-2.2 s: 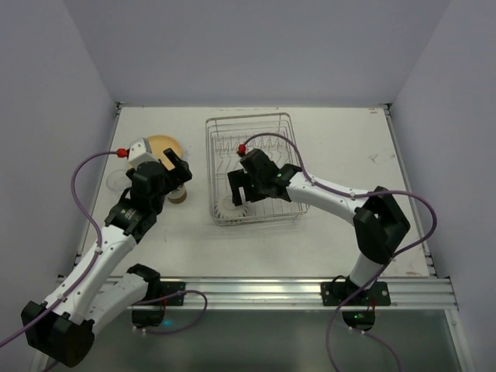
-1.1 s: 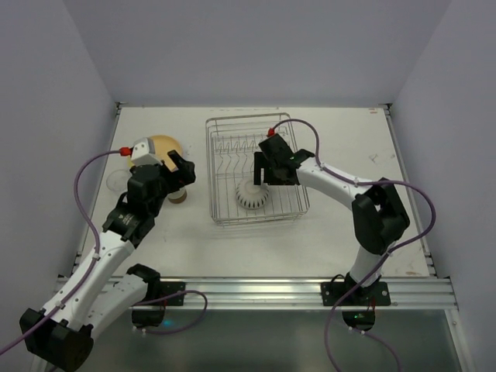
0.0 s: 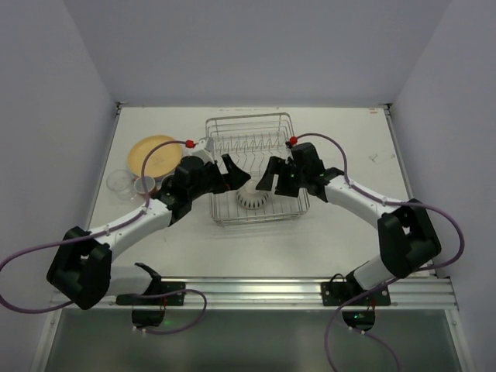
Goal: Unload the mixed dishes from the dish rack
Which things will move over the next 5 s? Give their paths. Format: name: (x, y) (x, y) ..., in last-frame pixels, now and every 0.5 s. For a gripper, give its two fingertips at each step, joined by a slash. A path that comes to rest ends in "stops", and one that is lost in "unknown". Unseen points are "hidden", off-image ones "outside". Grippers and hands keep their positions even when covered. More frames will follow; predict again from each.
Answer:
robot's left gripper: (230, 179)/(249, 175) (235, 180)/(253, 174) (238, 186)/(257, 179) (234, 187)/(254, 179) (235, 186)/(254, 179) stops
robot's right gripper: (257, 187)/(274, 192) (255, 188)/(271, 194) (255, 192)/(273, 200) (254, 191)/(271, 200) (257, 193)/(275, 201) (255, 187)/(274, 194) (252, 188)/(271, 196) (253, 193)/(270, 203) (252, 193)/(266, 204) (254, 193)/(265, 202) (257, 194)/(267, 200)

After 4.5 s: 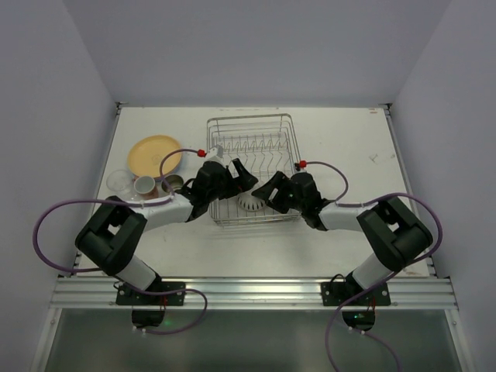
white bowl with dark stripes: (252, 196) (253, 198) (254, 200) (259, 194) (265, 191) (279, 196) (281, 197) (281, 197) (281, 197) (279, 196) (262, 195)
robot's left gripper: (237, 187)/(257, 180) (238, 187)/(258, 180) (238, 187)/(258, 179) (219, 162)/(240, 153) (200, 151)/(222, 143) (198, 154)/(221, 147) (219, 168)/(241, 163) (226, 169)/(247, 164) (228, 172)/(248, 166) stops
robot's right gripper: (254, 193)/(265, 202) (257, 194)/(267, 200) (258, 193)/(268, 198) (258, 187)/(270, 189) (266, 171)/(280, 171) (279, 160)/(285, 159) (266, 179)/(279, 181) (266, 189)/(282, 190) (272, 189)/(292, 191) (272, 193)/(295, 194) (254, 192)/(276, 192)

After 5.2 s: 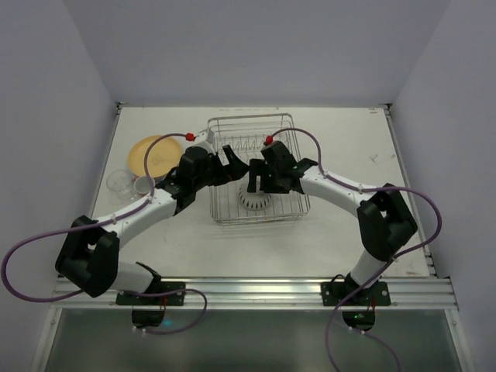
white bowl with dark stripes: (254, 195) (254, 195) (254, 195) (254, 195) (254, 194) (253, 193) (253, 190) (254, 187) (256, 183) stops
robot's left gripper: (229, 173)/(249, 168) (233, 174)/(253, 168) (233, 180)/(253, 174) (237, 183)/(256, 176) (239, 184)/(258, 177) (239, 184)/(257, 177) (241, 180)/(259, 173) (241, 179)/(260, 172) (245, 180)/(263, 173) stops
robot's right gripper: (249, 189)/(270, 190) (250, 185)/(273, 190) (248, 192)/(269, 199) (249, 197)/(267, 207) (254, 194)/(269, 205) (255, 190)/(268, 202) (252, 187)/(265, 199) (253, 184)/(265, 196) (255, 183)/(266, 193) (260, 179)/(274, 192) (259, 178)/(272, 192)

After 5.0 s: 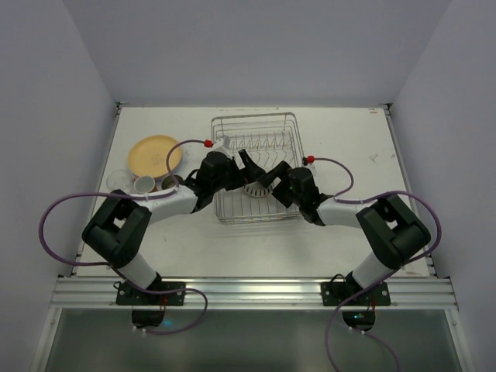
white bowl with dark stripes: (257, 183) (258, 182) (259, 180) (261, 179) (262, 178) (242, 186) (237, 190) stops
robot's left gripper: (246, 179)/(265, 172) (246, 178)/(265, 172) (245, 180)/(264, 173) (245, 177)/(264, 170) (225, 154)/(242, 145) (203, 147)/(219, 137) (192, 151)/(208, 141) (193, 152)/(209, 142) stops
robot's right gripper: (259, 178)/(272, 192) (256, 177)/(269, 191) (260, 177)/(269, 186) (261, 175)/(273, 182) (261, 178)/(277, 180) (254, 164)/(254, 164) (255, 164)/(255, 164) (244, 140)/(255, 136) (239, 199)/(258, 192) (245, 199)/(261, 196) (247, 192)/(254, 192)

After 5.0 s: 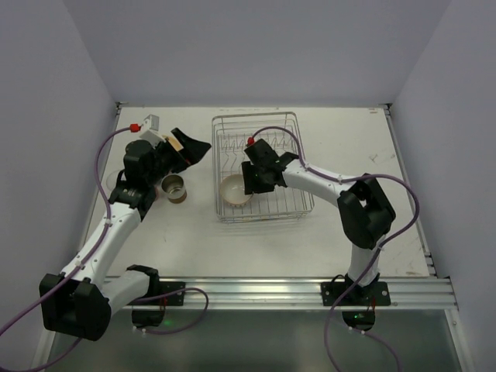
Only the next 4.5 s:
white bowl with dark stripes: (236, 191) (238, 190) (284, 144) (334, 152) (341, 160) (336, 167) stops
robot's left gripper: (192, 154)/(209, 145) (193, 155)/(210, 147) (193, 155)/(210, 147) (192, 158)/(210, 149) (190, 165)/(208, 157) (187, 170)/(206, 163) (184, 172)/(203, 165) (178, 179)/(198, 173) (169, 187)/(191, 182) (158, 190)/(183, 186)
robot's right gripper: (246, 192)/(256, 191) (252, 190)/(252, 190) (292, 152)/(293, 152) (345, 158)/(346, 158) (352, 171)/(352, 171) (346, 178)/(346, 178) (345, 179)/(345, 179) (340, 176)/(348, 184) (347, 150)/(363, 165) (322, 164)/(344, 172)

